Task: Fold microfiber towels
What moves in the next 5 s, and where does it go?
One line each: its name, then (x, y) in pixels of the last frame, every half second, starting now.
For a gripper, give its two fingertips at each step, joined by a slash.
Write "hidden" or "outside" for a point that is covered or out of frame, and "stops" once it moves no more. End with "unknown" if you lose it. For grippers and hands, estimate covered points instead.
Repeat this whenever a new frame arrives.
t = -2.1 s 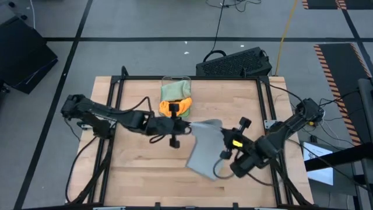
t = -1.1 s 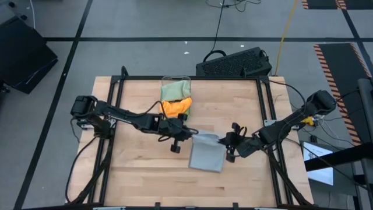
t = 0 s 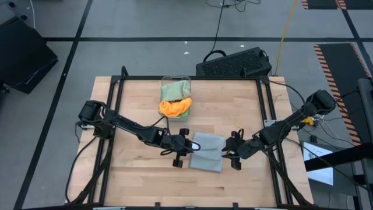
robot's left gripper: (194, 151)/(194, 151) (195, 154)/(195, 155) (196, 154)/(196, 155) (197, 155)/(197, 155) (197, 155)/(197, 155) (197, 154)/(197, 154) (195, 152)/(195, 153) (197, 149)/(197, 149) (204, 118)/(204, 119) (200, 121)/(200, 121) (200, 121)/(200, 121)
robot's right gripper: (222, 156)/(222, 152) (220, 157)/(220, 149) (216, 155)/(216, 149) (219, 155)/(219, 155) (221, 157)/(221, 157) (220, 162)/(220, 162) (219, 160)/(219, 160) (221, 158)/(221, 158) (224, 132)/(224, 132) (225, 128)/(225, 128) (225, 120)/(225, 120)

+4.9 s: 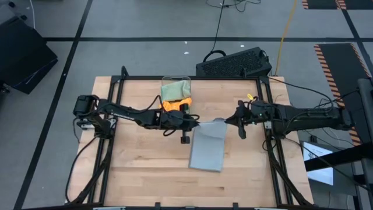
robot's left gripper: (200, 124)/(200, 124) (199, 127)/(199, 127) (198, 140)/(198, 141) (203, 120)/(203, 121) (202, 111)/(202, 112) (202, 114)/(202, 115) (203, 118)/(203, 119) (203, 128)/(203, 128) (200, 135)/(200, 136) (197, 147)/(197, 148) (199, 147)/(199, 148)
robot's right gripper: (224, 122)/(224, 122) (224, 126)/(224, 126) (222, 137)/(222, 137) (225, 119)/(225, 119) (225, 105)/(225, 104) (223, 115)/(223, 115) (224, 123)/(224, 123) (226, 136)/(226, 135) (224, 142)/(224, 142) (222, 153)/(222, 153) (225, 153)/(225, 153)

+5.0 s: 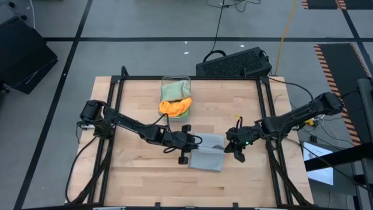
robot's left gripper: (199, 147)/(199, 148) (196, 151)/(196, 152) (195, 150)/(195, 151) (194, 154)/(194, 157) (199, 150)/(198, 155) (197, 162)/(196, 167) (197, 153)/(197, 157) (199, 131)/(199, 140) (201, 129)/(201, 136) (199, 125)/(199, 133) (203, 128)/(203, 136)
robot's right gripper: (225, 153)/(225, 153) (222, 157)/(222, 157) (219, 163)/(219, 163) (220, 166)/(219, 164) (218, 169)/(217, 165) (212, 166)/(212, 166) (211, 172)/(211, 171) (224, 158)/(224, 155) (227, 147)/(228, 143) (226, 144)/(227, 140) (222, 141)/(224, 138)

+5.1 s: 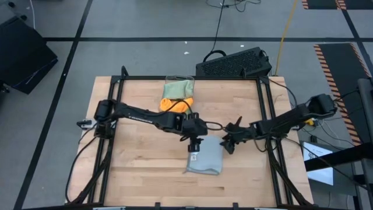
light blue-gray microfiber towel: (205, 155) (204, 156) (204, 156) (205, 156) (205, 156) (205, 155) (204, 155) (204, 158) (202, 164) (204, 168) (204, 171)
robot's left gripper: (203, 129)/(203, 138) (199, 133)/(199, 141) (199, 134)/(199, 143) (196, 135)/(196, 143) (199, 133)/(198, 140) (197, 137)/(197, 139) (195, 138)/(195, 138) (191, 146)/(191, 147) (192, 160)/(191, 160) (192, 172)/(191, 177) (196, 161)/(196, 171)
robot's right gripper: (220, 143)/(222, 139) (219, 146)/(221, 141) (219, 145)/(222, 138) (220, 146)/(220, 145) (220, 145)/(220, 145) (219, 144)/(219, 144) (219, 141)/(219, 141) (217, 144)/(217, 144) (217, 159)/(217, 158) (217, 171)/(216, 168) (221, 180)/(218, 173)

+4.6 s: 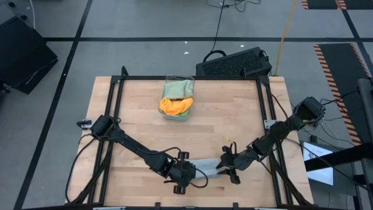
light blue-gray microfiber towel: (204, 169) (204, 171) (204, 173) (203, 171) (194, 139) (185, 110) (179, 86) stops
robot's left gripper: (192, 171)/(191, 178) (196, 158)/(197, 167) (193, 161)/(195, 171) (195, 163)/(195, 164) (190, 137)/(190, 138) (177, 96)/(177, 96) (174, 81)/(174, 81) (173, 80)/(173, 81) (173, 77)/(173, 82) (179, 69)/(180, 75) (183, 86)/(183, 86)
robot's right gripper: (217, 173)/(216, 169) (221, 179)/(219, 173) (223, 176)/(221, 170) (225, 169)/(223, 163) (225, 152)/(225, 145) (221, 144)/(222, 137) (220, 136)/(221, 130) stops

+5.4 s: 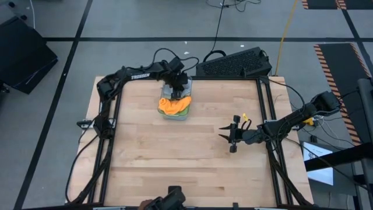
robot's left gripper: (183, 90)/(183, 91) (175, 80)/(175, 81) (168, 81)/(168, 81) (169, 86)/(169, 86) (177, 78)/(177, 79) (187, 92)/(187, 93) (186, 89)/(186, 90) (180, 104)/(180, 104) (170, 114)/(170, 114) (167, 117)/(168, 118) (165, 118)/(165, 119)
robot's right gripper: (218, 134)/(219, 129) (218, 134)/(219, 129) (218, 134)/(219, 129) (218, 134)/(219, 129) (218, 134)/(219, 129) (218, 134)/(219, 129) (218, 132)/(218, 131) (222, 132)/(222, 132) (225, 128)/(225, 128) (226, 125)/(226, 125) (228, 126)/(228, 126)

